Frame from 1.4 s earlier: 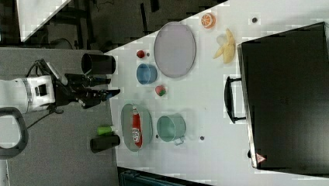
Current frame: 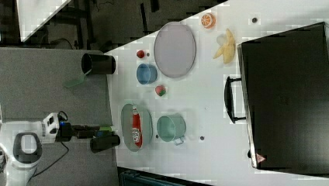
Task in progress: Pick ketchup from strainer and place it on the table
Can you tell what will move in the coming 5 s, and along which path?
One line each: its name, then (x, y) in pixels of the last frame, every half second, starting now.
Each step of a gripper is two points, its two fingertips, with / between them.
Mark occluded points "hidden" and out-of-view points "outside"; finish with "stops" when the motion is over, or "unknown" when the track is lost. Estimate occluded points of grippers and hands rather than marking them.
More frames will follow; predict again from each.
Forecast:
red ketchup bottle: (137, 129) (137, 129) (137, 129) (135, 129) (129, 129) (124, 129) (132, 120) (150, 105) (169, 93) (185, 100) (198, 104)
robot gripper: (114, 134)/(101, 128) (117, 128)/(108, 127) (127, 127)/(122, 127) (137, 132)/(133, 130) (133, 134)/(127, 131) (129, 135)/(122, 131) (139, 128)/(130, 124) (158, 115)/(149, 109) (177, 104)/(167, 98) (193, 109)/(184, 103) (198, 111)/(189, 104)

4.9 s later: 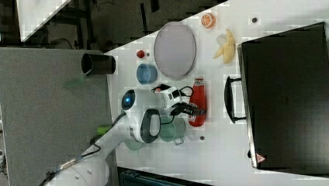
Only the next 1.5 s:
robot gripper: (206, 112)/(197, 106) (174, 107)/(163, 98) (143, 102)/(129, 90) (115, 97)/(99, 83)

